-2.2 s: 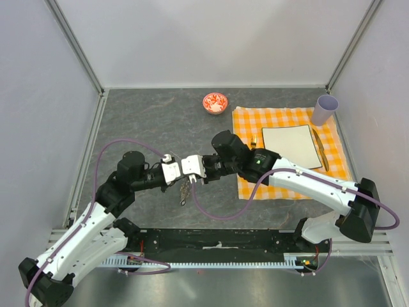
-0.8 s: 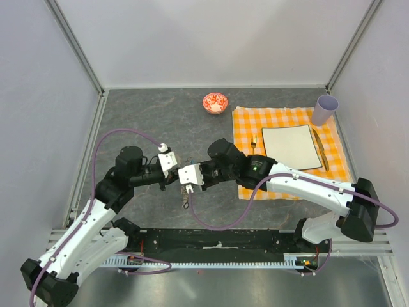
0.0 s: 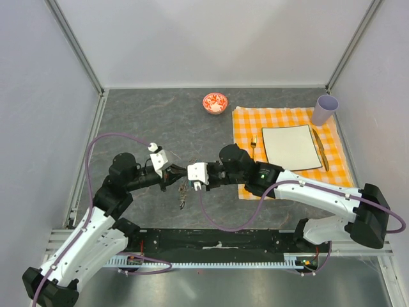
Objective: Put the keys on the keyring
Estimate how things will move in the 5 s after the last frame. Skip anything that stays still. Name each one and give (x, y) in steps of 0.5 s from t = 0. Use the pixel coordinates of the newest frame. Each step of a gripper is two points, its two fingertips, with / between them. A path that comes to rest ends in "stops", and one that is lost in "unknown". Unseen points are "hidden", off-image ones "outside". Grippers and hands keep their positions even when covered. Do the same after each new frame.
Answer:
keyring with tagged keys: (186, 181) (190, 174) (190, 175) (191, 176) (196, 172) (199, 172) (201, 177) (200, 182) (197, 177) stops
robot's left gripper: (189, 171)/(189, 171) (190, 166)/(190, 166) (191, 166)/(191, 166) (191, 167)/(191, 167) (187, 161)/(190, 169) (183, 160)/(188, 171) (192, 169)/(194, 177) (195, 168)/(196, 173) (194, 168)/(195, 172) (194, 170)/(195, 171) (195, 172)/(195, 172)
robot's right gripper: (192, 176)/(192, 176) (204, 165)/(205, 160) (196, 167)/(196, 163) (194, 167)/(194, 165) (198, 158)/(198, 158) (202, 165)/(202, 165) (200, 170)/(200, 170) (196, 169)/(196, 169) stops

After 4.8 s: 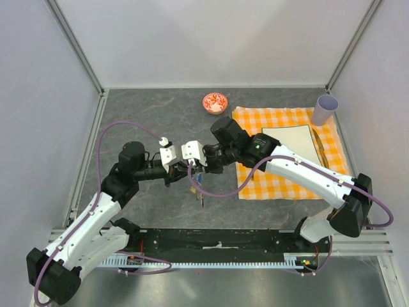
keyring with tagged keys: (198, 180) (195, 176) (196, 173) (194, 170) (193, 173) (192, 170) (194, 170) (196, 173) stops
robot's left gripper: (195, 171)/(195, 171) (193, 168)/(193, 168) (192, 163)/(192, 163) (192, 161)/(192, 161) (190, 162)/(190, 162) (190, 157)/(190, 157) (191, 157)/(191, 157) (192, 161)/(192, 161) (194, 163)/(194, 163) stops
robot's right gripper: (196, 170)/(196, 170) (198, 171)/(198, 164) (199, 163)/(200, 157) (196, 161)/(197, 160) (195, 165)/(195, 165) (193, 161)/(193, 161) (193, 163)/(193, 163) (212, 149)/(213, 145) (204, 161)/(204, 157) (199, 164)/(199, 162) (198, 164)/(198, 162)

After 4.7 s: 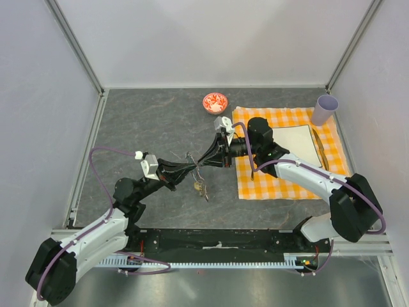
keyring with tagged keys: (197, 176) (197, 175) (199, 175) (210, 175) (212, 178) (211, 179) (209, 181) (209, 181) (208, 180) stops
robot's left gripper: (195, 164)/(195, 164) (196, 165)/(196, 165) (196, 162)/(198, 166) (197, 165)/(201, 174) (203, 165)/(206, 174) (205, 167)/(208, 173) (206, 168)/(208, 173) (208, 170)/(208, 170) (208, 170)/(208, 170) (206, 167)/(206, 167) (206, 167)/(206, 167)
robot's right gripper: (198, 163)/(198, 162) (198, 164)/(198, 164) (201, 162)/(201, 162) (213, 162)/(213, 162) (209, 164)/(209, 164) (208, 167)/(208, 167) (208, 167)/(208, 167) (208, 168)/(208, 168) (210, 170)/(209, 163) (213, 172)/(215, 166) (210, 165)/(212, 160)

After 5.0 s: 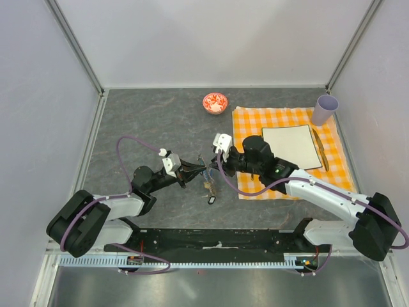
keyring with tagged keys: (207, 177) (207, 177) (207, 176) (203, 181) (202, 184) stops
robot's left gripper: (206, 167)/(206, 167) (206, 166)/(206, 166) (206, 165)/(206, 165) (211, 162)/(211, 162) (214, 161)/(214, 161) (197, 154)/(200, 159) (201, 165)/(203, 170) (207, 168)/(207, 174) (214, 173)/(213, 179) stops
robot's right gripper: (210, 165)/(211, 161) (211, 167)/(212, 164) (210, 167)/(210, 167) (208, 168)/(208, 168) (208, 170)/(208, 170) (212, 174)/(212, 174) stops

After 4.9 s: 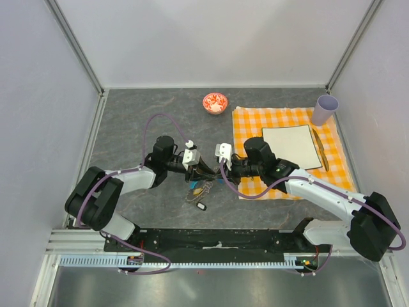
keyring with tagged keys: (203, 187) (203, 186) (203, 182) (206, 180) (205, 181) (207, 182) stops
robot's left gripper: (215, 175)/(215, 178) (213, 176)/(213, 176) (207, 167)/(207, 167) (206, 165)/(206, 165) (206, 165)/(206, 165) (206, 164)/(206, 164) (205, 163)/(205, 163) (203, 157)/(203, 157) (203, 157)/(205, 165) (204, 156)/(206, 164) (206, 164)/(206, 167)
robot's right gripper: (215, 176)/(215, 176) (216, 172)/(216, 172) (215, 172)/(216, 168) (210, 170)/(212, 161) (206, 168)/(207, 162) (209, 163)/(209, 163) (212, 165)/(212, 165) (213, 166)/(213, 166) (211, 162)/(211, 162) (208, 163)/(208, 163) (207, 164)/(207, 164)

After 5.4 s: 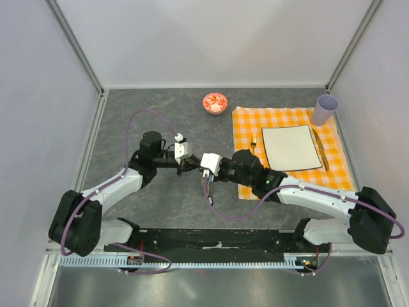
keyring with tagged keys: (208, 182) (206, 181) (206, 177) (205, 171) (205, 170) (204, 174) (204, 175) (203, 176) (204, 176) (207, 170) (202, 173)
robot's left gripper: (206, 165)/(206, 165) (206, 165)/(206, 165) (205, 163)/(205, 163) (204, 159)/(204, 159) (204, 158)/(204, 158) (204, 162)/(204, 162) (204, 164)/(204, 164) (204, 165)/(204, 165) (204, 165)/(204, 165) (198, 155)/(200, 163) (197, 156)/(200, 165)
robot's right gripper: (207, 164)/(207, 164) (210, 165)/(210, 165) (206, 166)/(207, 165) (205, 171)/(207, 169) (214, 162)/(216, 158) (205, 162)/(206, 159) (205, 165)/(205, 163) (206, 167)/(206, 164) (205, 165)/(205, 165) (211, 152)/(211, 152) (207, 158)/(207, 158)

